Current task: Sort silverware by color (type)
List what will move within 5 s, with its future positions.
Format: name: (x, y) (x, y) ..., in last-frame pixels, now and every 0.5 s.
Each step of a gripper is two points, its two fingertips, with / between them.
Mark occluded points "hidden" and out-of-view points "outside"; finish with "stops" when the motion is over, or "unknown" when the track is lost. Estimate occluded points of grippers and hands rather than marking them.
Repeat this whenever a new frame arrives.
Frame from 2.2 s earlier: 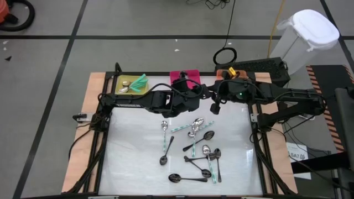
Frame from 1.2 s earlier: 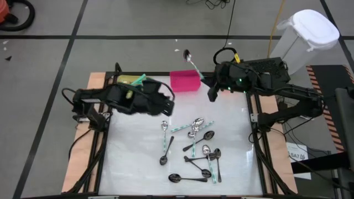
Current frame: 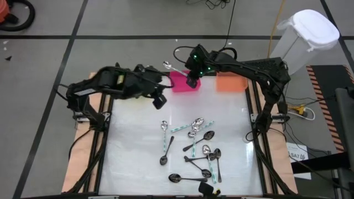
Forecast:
small silver spoon with teal patterned handle: (175, 69) (177, 72) (180, 76) (181, 78) (182, 80) stops
robot's left gripper: (163, 81)/(167, 87) (173, 94)/(176, 99) (165, 98)/(169, 102) (162, 99)/(166, 102) (162, 100)/(166, 103) (161, 104)/(164, 108) (148, 116)/(153, 118) (154, 136)/(159, 139) (155, 140)/(160, 142) (157, 139)/(165, 140) (160, 139)/(168, 139)
robot's right gripper: (187, 77)/(188, 76) (190, 80)/(191, 79) (193, 83)/(193, 82) (193, 83)/(193, 83) (193, 84)/(194, 82) (194, 81)/(196, 78) (200, 87)/(202, 84) (204, 103)/(206, 99) (217, 105)/(219, 101) (233, 115)/(235, 111) (234, 119)/(235, 115)

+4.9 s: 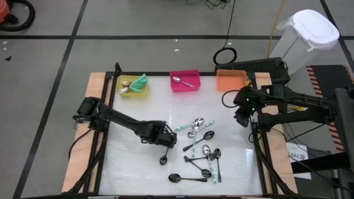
small silver spoon with teal patterned handle: (164, 135) (164, 135) (164, 135) (173, 120) (181, 104) (188, 95) (194, 88) (194, 88) (195, 88) (196, 88) (199, 87)
robot's left gripper: (159, 139)/(167, 139) (162, 139)/(169, 139) (163, 138)/(165, 138) (169, 133)/(169, 133) (185, 107)/(185, 107) (196, 91)/(196, 91) (196, 90)/(197, 90) (196, 90)/(196, 90) (197, 90)/(198, 90) (198, 93)/(199, 93) (197, 102)/(200, 103)
robot's right gripper: (234, 117)/(235, 114) (235, 119)/(236, 115) (234, 118)/(235, 114) (231, 116)/(232, 113) (217, 105)/(218, 102) (209, 106)/(209, 103) (201, 106)/(202, 100) (197, 107)/(197, 103) (197, 106)/(197, 103) (198, 106)/(198, 105) (203, 104)/(203, 103)

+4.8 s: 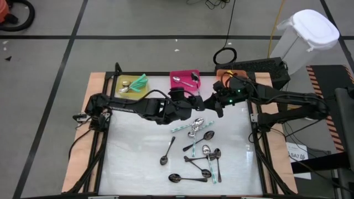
small silver spoon with teal patterned handle: (197, 88) (202, 84) (195, 80) (188, 76) (184, 74) (184, 76) (184, 75) (183, 75) (183, 77) (183, 80) (184, 82)
robot's left gripper: (198, 96)/(201, 96) (196, 113)/(199, 114) (180, 89)/(183, 91) (171, 92)/(173, 95) (178, 96)/(178, 96) (178, 87)/(178, 87) (166, 77)/(166, 77) (168, 80)/(168, 80) (169, 85)/(169, 85) stops
robot's right gripper: (200, 106)/(200, 105) (204, 100)/(204, 99) (203, 93)/(203, 92) (194, 84)/(195, 83) (192, 85)/(193, 84) (195, 85)/(195, 84) (196, 85)/(197, 84) (194, 81)/(194, 80) (193, 83)/(194, 82) (194, 85)/(194, 84) (195, 87)/(196, 84)

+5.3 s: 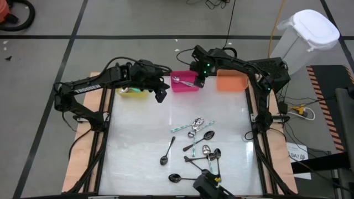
robot's left gripper: (170, 87)/(170, 87) (164, 95)/(164, 95) (168, 110)/(170, 112) (168, 117)/(170, 120) (173, 121)/(174, 123) (173, 119)/(177, 125) (174, 119)/(178, 124) (178, 119)/(182, 124) (176, 124)/(180, 130) (176, 127)/(180, 133) (177, 129)/(179, 132)
robot's right gripper: (197, 82)/(198, 79) (200, 81)/(201, 78) (210, 95)/(211, 92) (218, 102)/(220, 99) (220, 111)/(222, 108) (218, 113)/(220, 111) stops

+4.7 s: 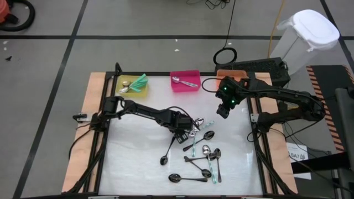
large silver spoon with teal patterned handle: (188, 125) (188, 125) (188, 124) (188, 120) (189, 110) (191, 95) (190, 91) (187, 96) (184, 100) (169, 88) (168, 72)
robot's left gripper: (176, 127)/(179, 132) (178, 130)/(178, 131) (177, 129)/(178, 130) (178, 122)/(179, 124) (178, 122)/(179, 123) (185, 106)/(186, 107) (176, 87)/(178, 88) (185, 91)/(186, 92) (172, 99)/(173, 100) (157, 95)/(159, 96) (171, 86)/(172, 86)
robot's right gripper: (217, 113)/(218, 110) (216, 113)/(218, 110) (216, 113)/(218, 110) (217, 110)/(219, 108) (221, 104)/(223, 102) (220, 101)/(223, 99) (219, 100)/(221, 98) (217, 98)/(219, 96) (216, 98)/(218, 96) (214, 97)/(216, 94) (194, 89)/(195, 86)

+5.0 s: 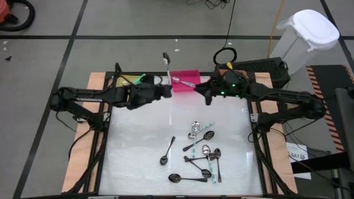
large silver spoon with teal patterned handle: (168, 72) (169, 62) (169, 58) (168, 59) (169, 60) (166, 63) (175, 54) (180, 61) (184, 68) (185, 73) (184, 78)
robot's left gripper: (171, 86)/(172, 86) (176, 71)/(177, 70) (174, 70)/(175, 70) (175, 72)/(176, 72) (175, 73)/(176, 73) (175, 74)/(176, 74) (173, 67)/(177, 66) (164, 68)/(169, 69) (164, 79)/(169, 82) (159, 89)/(163, 93) (156, 93)/(160, 98)
robot's right gripper: (194, 89)/(195, 86) (181, 90)/(182, 87) (179, 81)/(183, 76) (175, 83)/(179, 77) (172, 82)/(173, 80) (174, 80)/(175, 79) (183, 72)/(184, 71) (194, 78)/(194, 77) (196, 81)/(197, 81) (197, 83)/(197, 83) (196, 86)/(196, 86)

